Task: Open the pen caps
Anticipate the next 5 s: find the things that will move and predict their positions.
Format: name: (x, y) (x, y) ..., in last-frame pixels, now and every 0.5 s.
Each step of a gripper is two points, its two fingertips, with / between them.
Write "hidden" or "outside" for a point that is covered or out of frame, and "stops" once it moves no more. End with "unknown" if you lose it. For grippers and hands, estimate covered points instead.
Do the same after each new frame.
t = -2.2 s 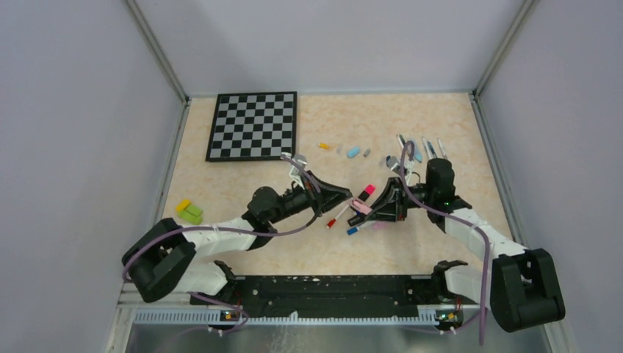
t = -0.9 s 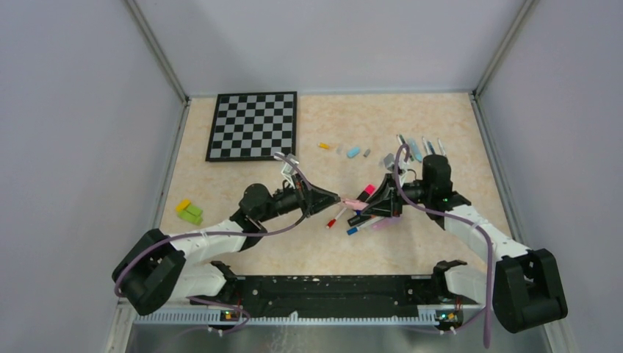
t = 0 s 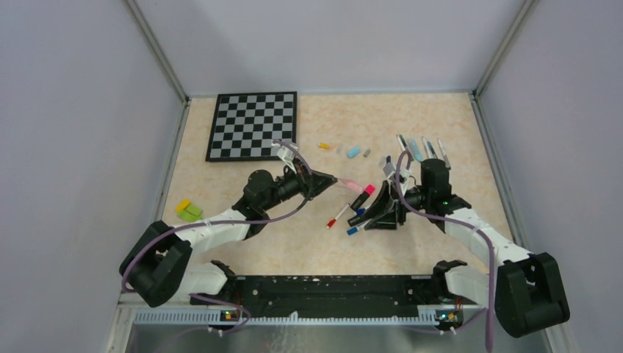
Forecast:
pale pink highlighter: (349, 184) (354, 192) (355, 194) (355, 196) (342, 186) (341, 175) (345, 171) (335, 175) stops
robot's left gripper: (335, 177)/(335, 177) (340, 183)/(340, 183) (344, 189)/(344, 189) (346, 190)/(346, 191) (326, 174)/(326, 174) (327, 168)/(327, 168) (337, 160)/(337, 160) (318, 173)/(325, 168) (290, 169)/(309, 166) (314, 208)/(331, 214) (327, 211)/(340, 218)
robot's right gripper: (363, 226)/(361, 218) (362, 207)/(362, 207) (350, 209)/(350, 209) (348, 203)/(348, 203) (375, 195)/(375, 195) (376, 194)/(376, 194) (391, 182)/(391, 182) (391, 181)/(391, 181) (391, 183)/(391, 182) (392, 189)/(394, 186) (393, 191)/(394, 188)

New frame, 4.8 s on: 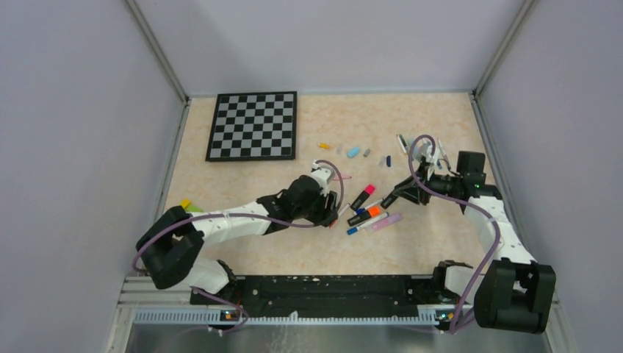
thin white pen with red tip: (342, 213) (342, 213) (342, 213) (355, 219) (368, 225) (376, 228) (377, 228) (377, 227) (374, 220) (369, 209) (367, 207)
small red pen cap: (331, 223) hidden hidden hidden (361, 239) (362, 238) (363, 235) (363, 232) (360, 220) (355, 206) (353, 203)
robot's left gripper: (323, 210)/(337, 216) (328, 218)/(337, 223) (332, 221)/(334, 223) (332, 224)/(332, 224) (356, 235)/(356, 235) (368, 238)/(368, 238) (371, 239)/(371, 239) (352, 219)/(366, 229) (338, 208)/(348, 214) (351, 204)/(356, 205) (355, 202)/(358, 202)
robot's right gripper: (393, 191)/(394, 188) (393, 192)/(394, 189) (393, 192)/(394, 189) (393, 194)/(394, 191) (388, 214)/(389, 204) (380, 232)/(376, 221) (377, 232)/(376, 230) (375, 230)/(374, 228) (365, 215)/(365, 214) (363, 210)/(364, 209) (364, 210)/(364, 209)

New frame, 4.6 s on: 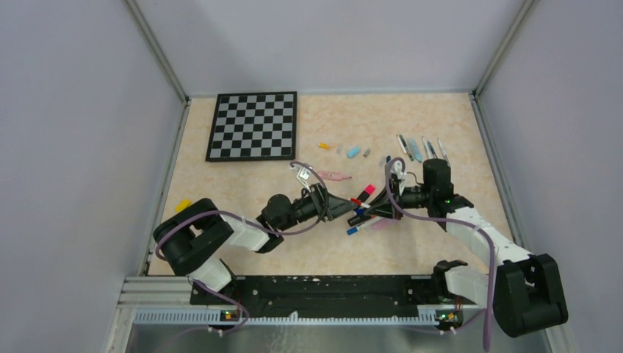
robot's left gripper: (353, 203)/(357, 203) (356, 202)/(358, 202) (359, 203)/(360, 203) (356, 206)/(357, 206) (342, 209)/(342, 208) (321, 192)/(321, 192) (332, 206)/(340, 202) (351, 204)/(355, 200) (357, 203)/(358, 202) (350, 202)/(350, 202) (315, 185)/(315, 184)

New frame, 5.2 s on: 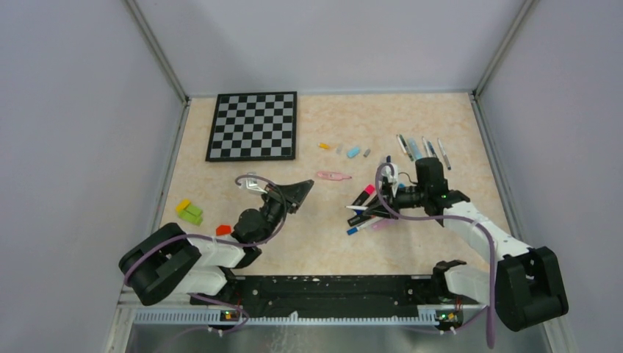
thin white pen with red tip: (359, 208) (381, 187) (395, 174) (403, 173) (407, 174) (405, 177) stops
robot's left gripper: (311, 181)/(311, 180) (326, 190)/(327, 190) (323, 196)/(324, 196) (323, 200)/(325, 200) (324, 200)/(326, 199) (320, 196)/(327, 195) (314, 192)/(324, 191) (293, 186)/(315, 185) (298, 195)/(316, 197) (320, 193)/(337, 198) (349, 188)/(366, 196)
robot's right gripper: (363, 210)/(363, 209) (382, 187)/(383, 186) (401, 174)/(402, 174) (409, 177)/(410, 176) (409, 180)/(410, 179) (407, 183)/(410, 181) (407, 182)/(411, 180) (412, 172)/(417, 170) (404, 177)/(408, 173) (399, 183)/(402, 178) (403, 181)/(407, 176)

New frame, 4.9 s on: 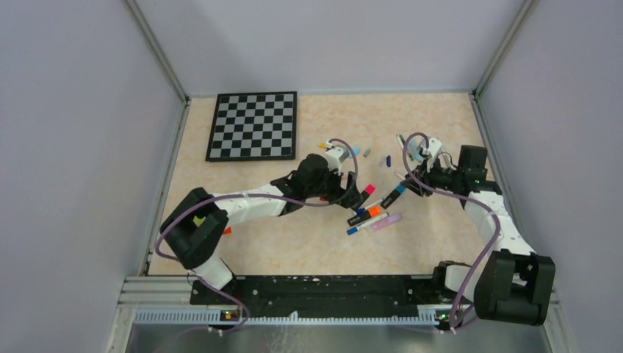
black highlighter with pink tip: (360, 200) (360, 200) (360, 200) (359, 199) (354, 199) (348, 199) (347, 197) (354, 196) (362, 192) (366, 186) (367, 186)
bright pink highlighter cap: (370, 189) (370, 189) (370, 189) (370, 189) hidden hidden (352, 180) (357, 178) (363, 174) (366, 167) (364, 169)
robot's left gripper: (343, 190)/(361, 198) (356, 186)/(370, 193) (358, 189)/(370, 196) (357, 192)/(367, 198) (356, 193)/(361, 197) (351, 188)/(356, 191) (347, 189)/(352, 191) (353, 185)/(358, 187) (362, 182)/(366, 183) (365, 177)/(370, 177) (364, 177)/(370, 176)
robot's right gripper: (401, 182)/(405, 177) (405, 181)/(409, 176) (405, 181)/(409, 176) (405, 181)/(409, 176) (404, 182)/(408, 177) (396, 186)/(399, 180) (390, 195)/(392, 188) (380, 202)/(381, 191) (368, 205)/(369, 195) (363, 197)/(365, 191) (364, 190)/(365, 190)

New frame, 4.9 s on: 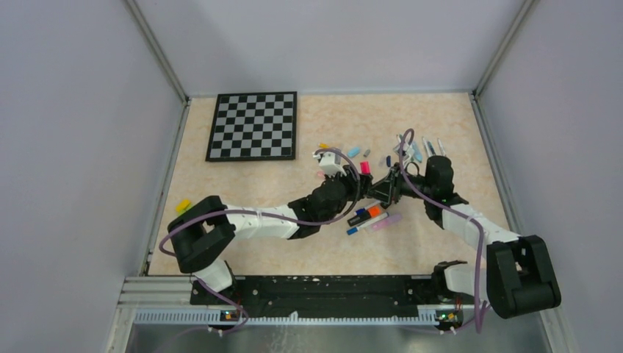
black highlighter with pink tip: (367, 185) (367, 191) (367, 197) (366, 205) (365, 205) (367, 204) (370, 202) (368, 202) (365, 206) (372, 200) (395, 185)
bright pink highlighter cap: (365, 168) (361, 176) (358, 184) (357, 192) (357, 191) (360, 191) (364, 190) (346, 170) (316, 136) (304, 135) (313, 165)
robot's left gripper: (365, 177)/(370, 176) (349, 181)/(372, 184) (333, 172)/(348, 185) (352, 189)/(359, 200) (361, 191)/(363, 194) (366, 192)/(366, 193) (369, 192)/(369, 192) (360, 178)/(361, 179) (351, 176)/(351, 176) (291, 108)/(291, 109) (316, 164)/(317, 165)
robot's right gripper: (364, 191)/(365, 190) (365, 191)/(365, 190) (365, 203)/(365, 202) (365, 211)/(365, 210) (364, 212)/(364, 211) (364, 212)/(363, 208) (362, 208)/(362, 207) (356, 199)/(356, 197) (351, 196)/(351, 194) (356, 218)/(356, 216) (390, 186)/(390, 185)

